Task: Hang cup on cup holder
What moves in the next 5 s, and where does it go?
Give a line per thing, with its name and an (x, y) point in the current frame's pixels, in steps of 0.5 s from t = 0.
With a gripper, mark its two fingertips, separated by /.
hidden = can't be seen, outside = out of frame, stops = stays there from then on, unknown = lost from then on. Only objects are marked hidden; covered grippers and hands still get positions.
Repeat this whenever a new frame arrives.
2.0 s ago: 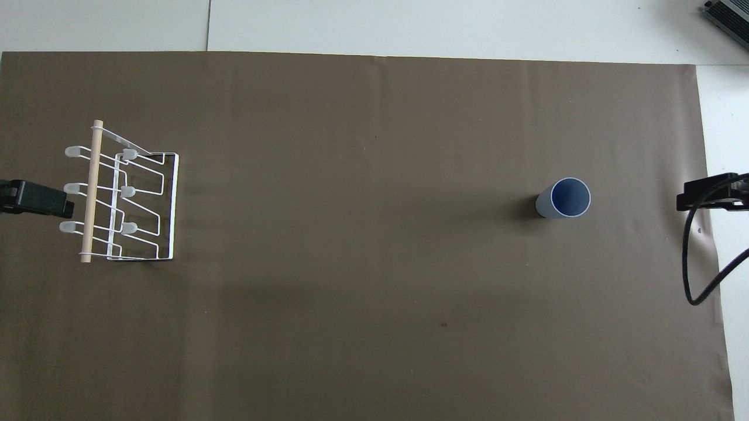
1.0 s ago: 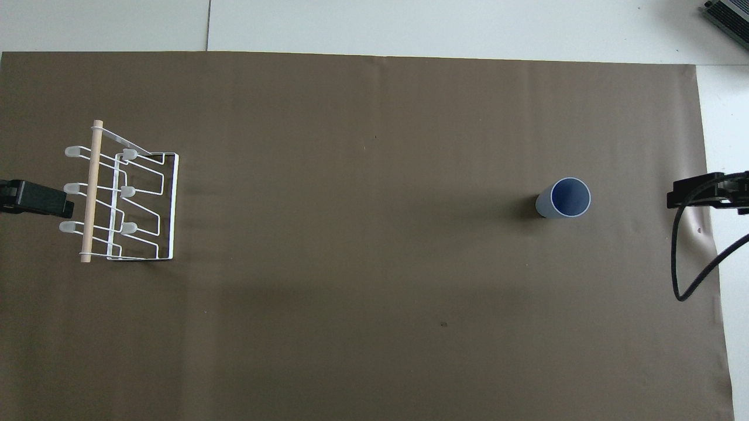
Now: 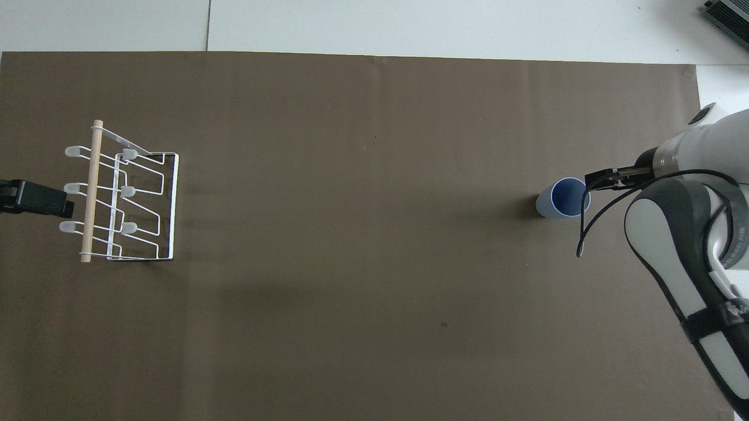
blue plastic cup: (564, 199) (564, 199) (564, 199) (564, 196) (564, 188) (538, 167) (498, 168) (473, 184) (448, 181) (428, 179) (387, 172)
robot's left gripper: (65, 209)/outside (65, 209)/outside (65, 209)/outside (65, 209)/outside (65, 209)/outside (65, 209)/outside (65, 209)/outside (65, 209)/outside (65, 209)/outside (65, 209)/outside (91, 209)/(27, 204)
robot's right gripper: (638, 182)/(590, 185) (611, 189)/(568, 193) (601, 192)/(566, 196) (581, 194)/(579, 194) (583, 183)/(581, 183) (562, 163)/(559, 163) (521, 168)/(519, 168) (494, 186)/(493, 185) (469, 187)/(468, 186) (449, 191)/(449, 190) (403, 183)/(403, 181)

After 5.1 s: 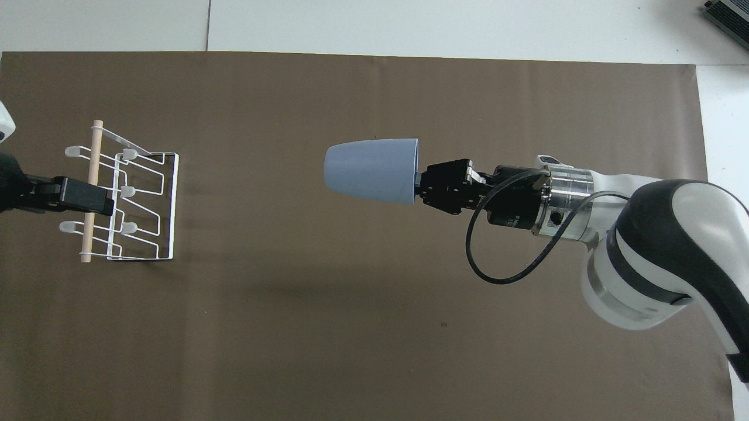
blue plastic cup: (373, 170) (362, 166) (363, 165) (363, 165) (365, 164) (365, 163) (365, 164) (364, 164) (361, 165) (355, 165) (331, 166)
robot's left gripper: (107, 206)/(44, 205) (184, 173)/(132, 206) (240, 130)/(210, 194) (292, 132)/(284, 207) (321, 112)/(325, 182) (346, 122)/(351, 192) (349, 124)/(355, 193) (357, 135)/(361, 191) (353, 137)/(354, 191) (345, 135)/(346, 189) (326, 136)/(324, 188)
robot's right gripper: (391, 180)/(390, 179) (380, 177)/(380, 176) (381, 177)/(381, 175) (381, 177)/(381, 175) (383, 175)/(383, 173) (384, 174)/(383, 173) (383, 175)/(383, 173) (382, 175)/(382, 174) (380, 178)/(380, 175) (383, 182)/(382, 170) (413, 191)/(406, 169)

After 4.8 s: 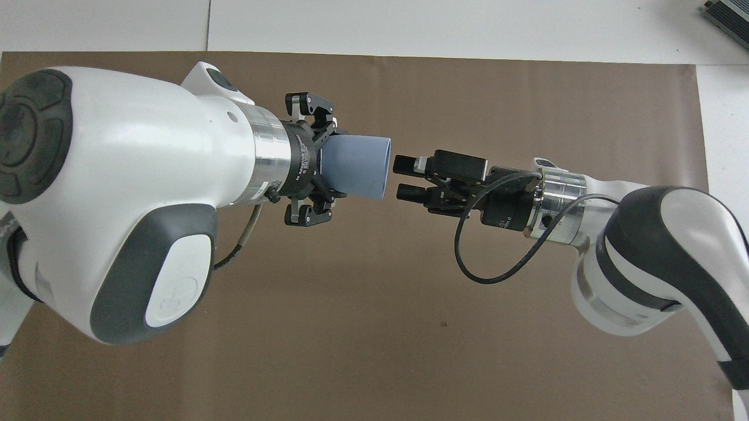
blue plastic cup: (349, 164) (299, 170) (195, 154) (128, 141) (87, 134) (73, 134) (94, 139) (147, 165) stops
robot's left gripper: (338, 135)/(338, 188) (286, 140)/(279, 189) (179, 120)/(165, 165) (92, 103)/(72, 146) (78, 107)/(57, 147) (91, 117)/(70, 155) (108, 124)/(88, 159) (112, 118)/(87, 162) (116, 122)/(84, 165) (139, 148)/(89, 182) (114, 182)/(50, 190)
robot's right gripper: (396, 188)/(393, 164) (454, 200)/(432, 185) (545, 195)/(501, 196) (635, 175)/(580, 176) (721, 176)/(656, 171) outside/(694, 189) outside/(695, 195) outside/(683, 192) (729, 203)/(661, 195) stops

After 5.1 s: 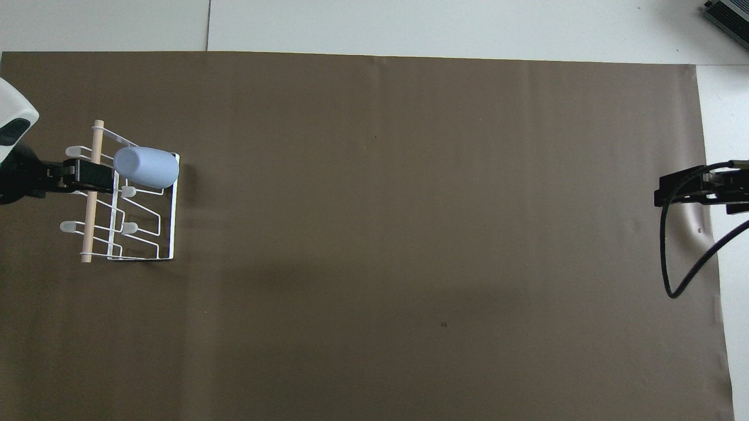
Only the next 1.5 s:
robot's left gripper: (106, 185)/(42, 190) (68, 188)/(3, 190) (64, 203)/outside (66, 207)/outside

